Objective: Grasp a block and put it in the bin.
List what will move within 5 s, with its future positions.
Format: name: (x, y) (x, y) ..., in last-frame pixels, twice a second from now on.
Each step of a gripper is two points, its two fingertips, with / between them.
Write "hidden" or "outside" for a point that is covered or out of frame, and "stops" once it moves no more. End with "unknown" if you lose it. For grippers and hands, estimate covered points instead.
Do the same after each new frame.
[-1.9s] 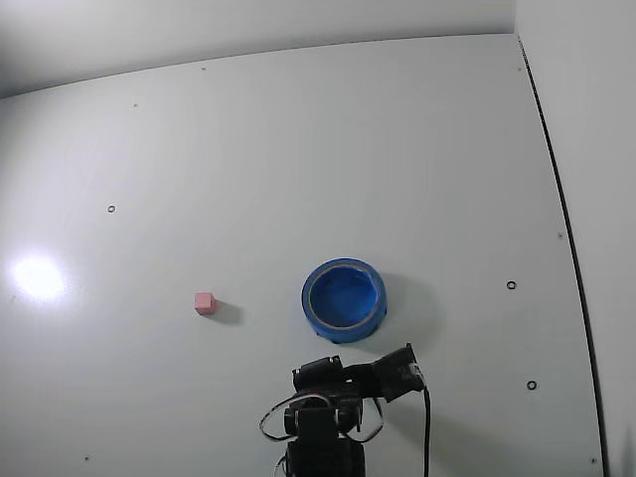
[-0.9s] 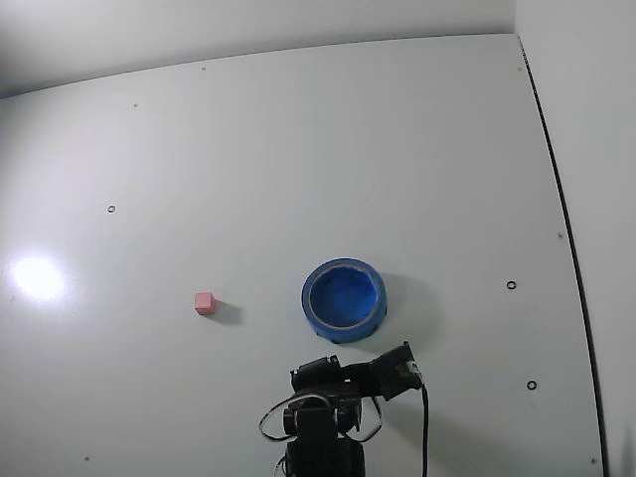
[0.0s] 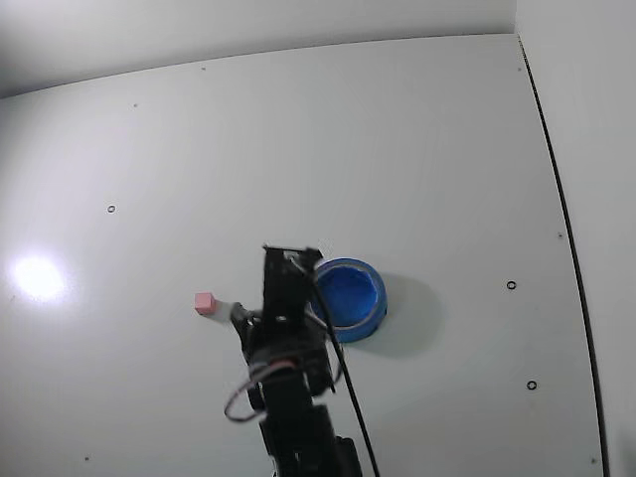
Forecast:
gripper: (279, 296)/(263, 336) (219, 262)/(206, 299) (205, 272)/(195, 307) (210, 286)/(200, 320) (206, 280)/(197, 314) (214, 293)/(205, 326) (214, 293)/(211, 305) (245, 249)/(234, 255) (319, 249)/(304, 250) (348, 299)/(335, 300) (349, 301)/(320, 302)

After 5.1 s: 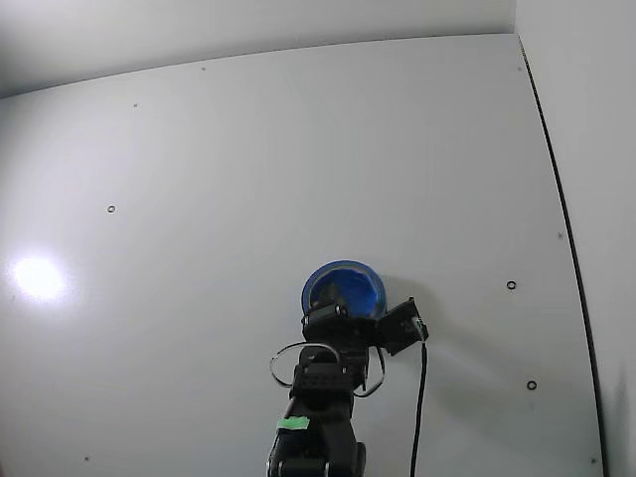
gripper: (348, 296)/(325, 297) (362, 225)/(354, 224) (334, 311)/(328, 311) (329, 354)/(325, 354) stops

